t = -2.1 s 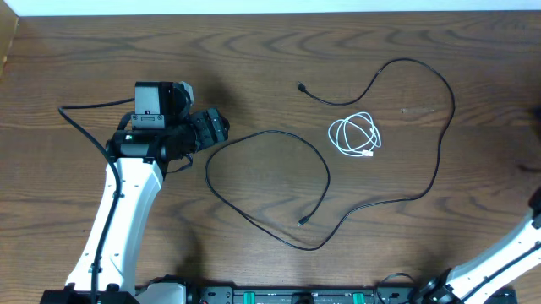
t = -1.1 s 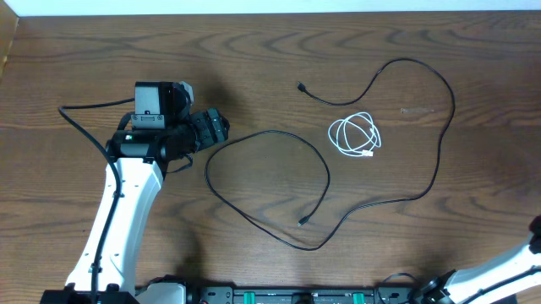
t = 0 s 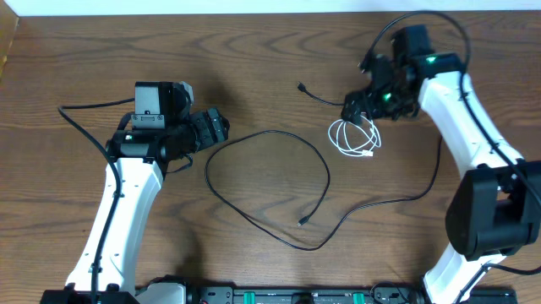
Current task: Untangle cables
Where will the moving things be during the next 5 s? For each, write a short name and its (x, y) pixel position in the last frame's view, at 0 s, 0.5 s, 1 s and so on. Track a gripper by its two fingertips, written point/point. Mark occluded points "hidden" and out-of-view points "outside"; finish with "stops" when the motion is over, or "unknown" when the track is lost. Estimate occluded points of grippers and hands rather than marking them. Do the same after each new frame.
white coiled cable: (355, 135) (351, 139) (359, 94) (369, 38) hidden hidden hidden hidden hidden hidden hidden
robot's right gripper: (344, 116)/(378, 110) (357, 153)/(361, 152) (348, 131)/(348, 131) (362, 56)/(362, 56) (460, 18)/(460, 18) outside outside outside outside outside (517, 76)/outside

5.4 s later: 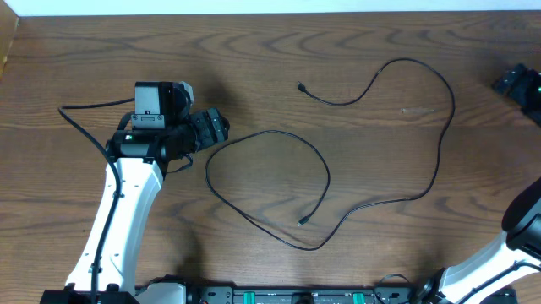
long black cable: (333, 156) (333, 156) (333, 156) (333, 156) (333, 156) (333, 156) (332, 157) (327, 159) (324, 163) (348, 148) (362, 140)
robot's right gripper: (496, 82)/(527, 108) (443, 89)/(476, 110) (371, 109)/(406, 107) (322, 143)/(349, 122) (319, 171)/(345, 150) (313, 182)/(339, 167) (323, 190)/(337, 182) (307, 186)/(317, 181) (307, 184)/(307, 184) (359, 151)/(359, 151) (386, 145)/(386, 145)

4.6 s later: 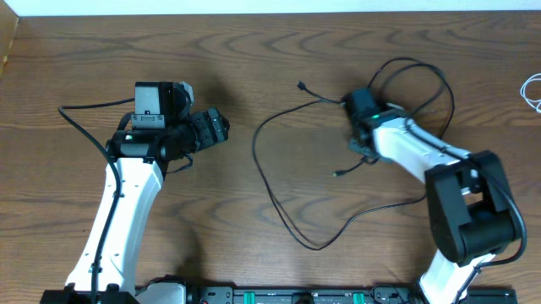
long black cable: (354, 144) (364, 139) (361, 131) (360, 130) (360, 130) (360, 130) (363, 130) (377, 128) (394, 119) (407, 112) (407, 112)
robot's right gripper: (375, 148)/(375, 148) (381, 141)/(381, 141) (367, 124)/(367, 124) (352, 103)/(370, 131) (326, 115)/(352, 129) (278, 155)/(309, 149) (294, 181)/(310, 173) (328, 171)/(328, 171) (362, 148)/(375, 148) (331, 135)/(369, 136) (331, 85)/(367, 93)

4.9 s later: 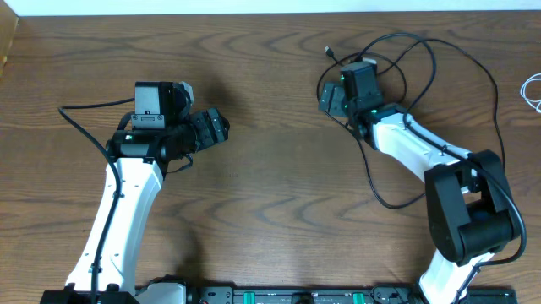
long black cable: (407, 112) (407, 112) (407, 112) (407, 112) (408, 113) (410, 115) (405, 111) (373, 110) (356, 111) (348, 110) (346, 112)
robot's right gripper: (326, 90)/(363, 98) (362, 66)/(402, 64) (343, 76)/(374, 62) (343, 75)/(364, 64) (350, 75)/(351, 75) (350, 77)/(350, 77) (330, 50)/(330, 50) (253, 69)/(253, 69) (219, 81)/(219, 81) (201, 86)/(202, 85) (207, 88)/(212, 80)

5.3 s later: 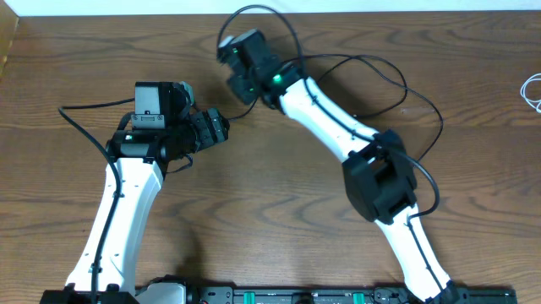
long black cable: (346, 114) (346, 114) (346, 114) (346, 114) (346, 114) (344, 109) (337, 96) (325, 100) (315, 116) (313, 122) (313, 122)
robot's right gripper: (238, 82)/(250, 71) (310, 92)/(326, 81) (347, 82)/(364, 73) (364, 76)/(380, 65) (366, 77)/(375, 71) (377, 69)/(377, 69) (357, 26)/(357, 26) (296, 38)/(296, 38) (279, 74)/(279, 74) (281, 88)/(292, 58) (270, 96)/(291, 92)

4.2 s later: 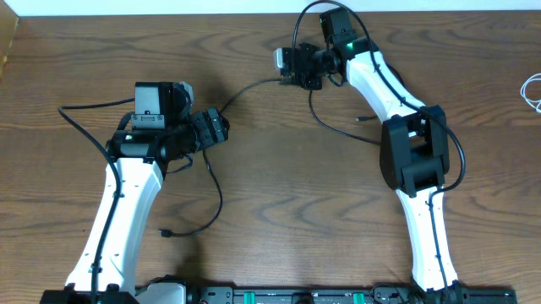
robot's left gripper: (196, 136)/(227, 125) (196, 136)/(227, 125) (196, 136)/(227, 125) (196, 136)/(227, 125) (178, 143)/(212, 131) (97, 152)/(131, 130) (97, 150)/(130, 129) (97, 150)/(130, 128) (96, 146)/(128, 124) stops
robot's right gripper: (281, 83)/(281, 66) (276, 89)/(298, 75) (264, 102)/(285, 98) (248, 132)/(275, 114) (246, 132)/(275, 117) (230, 150)/(260, 131) (226, 156)/(254, 132) (211, 165)/(230, 132) (201, 162)/(220, 129) (199, 158)/(220, 133) (216, 158)/(221, 153)

